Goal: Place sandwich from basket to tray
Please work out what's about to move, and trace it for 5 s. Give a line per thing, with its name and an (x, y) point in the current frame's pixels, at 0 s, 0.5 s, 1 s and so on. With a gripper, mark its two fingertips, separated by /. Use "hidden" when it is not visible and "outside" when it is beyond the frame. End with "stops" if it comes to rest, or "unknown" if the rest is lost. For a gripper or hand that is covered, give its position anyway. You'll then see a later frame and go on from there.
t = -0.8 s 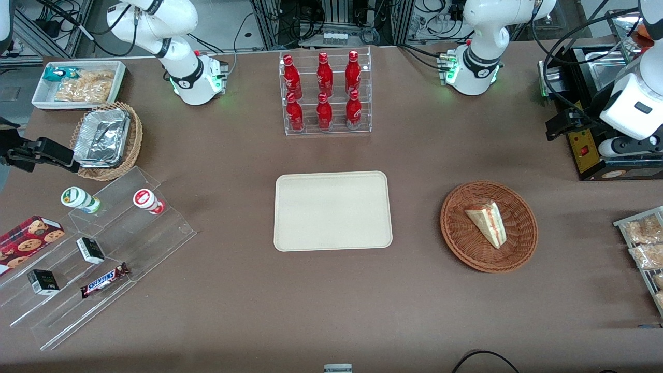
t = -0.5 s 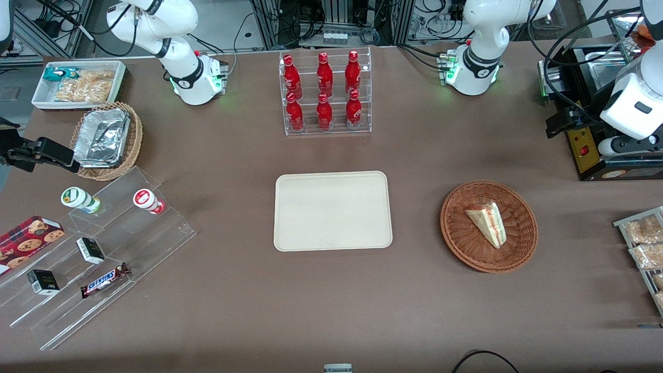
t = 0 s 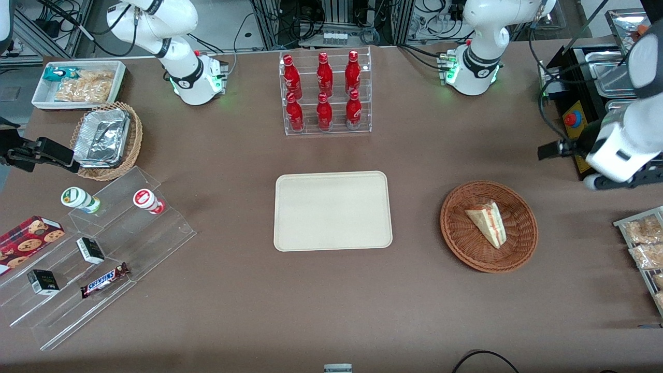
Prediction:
wrapped triangular sandwich: (488, 223) (488, 223) (488, 223) (488, 224) (489, 226) (478, 227) (429, 218) (376, 209) (350, 208) (346, 206) (343, 203)
gripper: (540, 157)/(578, 152) (508, 197)/(537, 187) (489, 215)/(510, 197) (479, 219)/(499, 202) (481, 217)/(490, 209) (487, 220)/(491, 218) (428, 200)/(433, 199) (366, 189)/(370, 189) (345, 191)/(350, 190) (334, 193)/(348, 190) (335, 206)/(364, 198)

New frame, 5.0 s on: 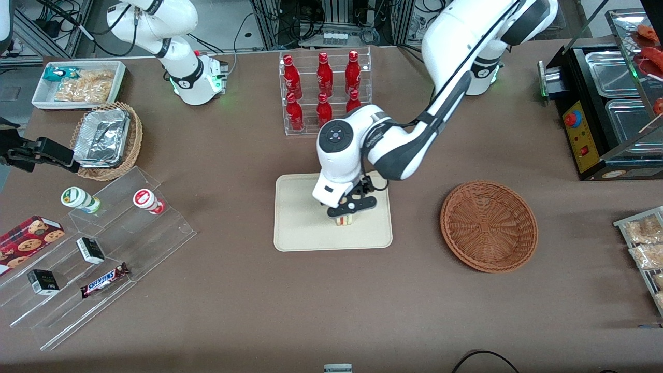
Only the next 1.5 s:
gripper: (333, 205)/(362, 197) (416, 212)/(450, 200) (524, 188)/(565, 179) (537, 148)/(580, 140)

